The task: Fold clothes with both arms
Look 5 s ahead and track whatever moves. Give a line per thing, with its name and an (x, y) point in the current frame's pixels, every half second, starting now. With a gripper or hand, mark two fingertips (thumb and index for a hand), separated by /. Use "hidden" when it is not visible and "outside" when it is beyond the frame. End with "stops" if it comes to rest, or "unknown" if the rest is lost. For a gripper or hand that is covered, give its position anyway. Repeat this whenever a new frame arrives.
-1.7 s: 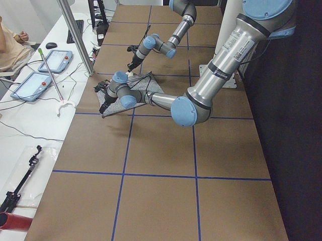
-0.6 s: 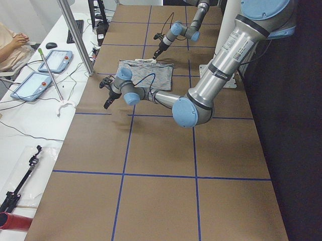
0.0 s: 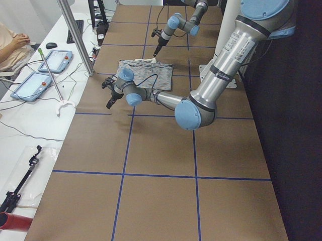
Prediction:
hand on the left: (24, 36)/(29, 40) (21, 43)/(25, 46) (17, 49)/(21, 52) (18, 46)/(22, 49) (19, 43)/(23, 45) (20, 40)/(24, 43) (21, 38)/(25, 42) stops
robot's left gripper: (109, 108)/(115, 100) (110, 108)/(117, 100) (110, 108)/(117, 100) (110, 108)/(117, 99) (111, 108)/(117, 99) (111, 108)/(118, 99) (111, 107)/(118, 98) (123, 96)/(127, 86) (153, 87)/(155, 76) (168, 87)/(167, 80) (172, 88)/(171, 84)
robot's right gripper: (154, 57)/(157, 52) (162, 60)/(163, 53) (173, 66)/(172, 60) (174, 66)/(174, 64) (172, 64)/(172, 64) (176, 61)/(176, 61) (179, 63)/(178, 57) (174, 59)/(173, 54) (168, 53)/(169, 50) stops

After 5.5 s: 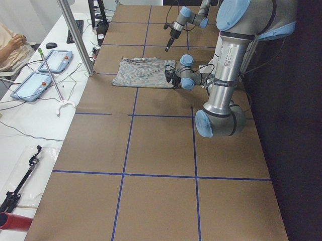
striped shirt: (145, 73) (145, 73) (145, 73) (145, 73) (145, 73) (145, 73) (145, 72) (144, 72) (146, 72) (150, 72) (154, 73)
robot's left gripper: (173, 88)/(172, 84) (173, 86)/(173, 86) (173, 85)/(173, 85) (173, 84)/(173, 84) (173, 84)/(173, 83) (173, 83)/(173, 83) (173, 83)/(173, 83) (173, 82)/(173, 82) (177, 71)/(177, 71) (184, 61)/(184, 61) (168, 67)/(168, 67)
robot's right gripper: (166, 52)/(168, 49) (166, 52)/(168, 50) (164, 56)/(168, 53) (164, 64)/(169, 60) (167, 67)/(172, 63) (169, 67)/(172, 64) (170, 66)/(170, 66) (169, 65)/(169, 65) (171, 56)/(172, 56) (178, 44)/(178, 44) (168, 51)/(168, 50)

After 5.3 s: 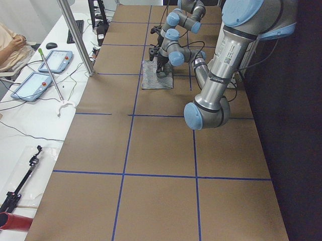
robot's left gripper: (157, 73)/(157, 73) (150, 79)/(150, 79) (148, 82)/(148, 79) (140, 84)/(144, 75) (139, 84)/(143, 75) (140, 84)/(143, 75) (140, 84)/(143, 75) (146, 86)/(148, 77) (153, 88)/(154, 79) (147, 89)/(149, 81) (130, 93)/(132, 86)
robot's right gripper: (155, 55)/(155, 55) (146, 61)/(146, 61) (143, 63)/(146, 61) (145, 65)/(149, 60) (152, 72)/(154, 65) (145, 71)/(147, 63) (129, 62)/(132, 54) (126, 56)/(129, 49) (127, 55)/(130, 48) (129, 56)/(132, 49) (131, 56)/(134, 50)

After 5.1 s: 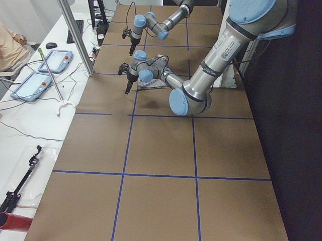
robot's left gripper: (128, 94)/(130, 86) (126, 89)/(130, 81) (134, 81)/(140, 73) (129, 90)/(139, 83) (127, 126)/(137, 114) (135, 153)/(142, 138) (158, 171)/(161, 153) (157, 174)/(160, 156) (154, 175)/(158, 157) stops
robot's right gripper: (131, 57)/(134, 50) (134, 55)/(137, 48) (140, 40)/(141, 34) (149, 14)/(147, 9) (164, 5)/(163, 1) (169, 6)/(168, 2) stops

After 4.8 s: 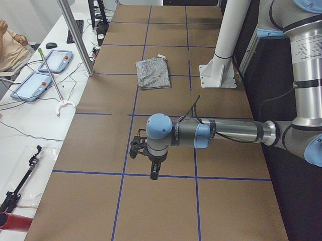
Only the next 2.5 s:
hand on the left: (7, 25)/(5, 21) (10, 29)/(10, 25) (14, 32)/(16, 31) (19, 35)/(22, 36) (22, 37)/(26, 40) (22, 37)/(26, 40)

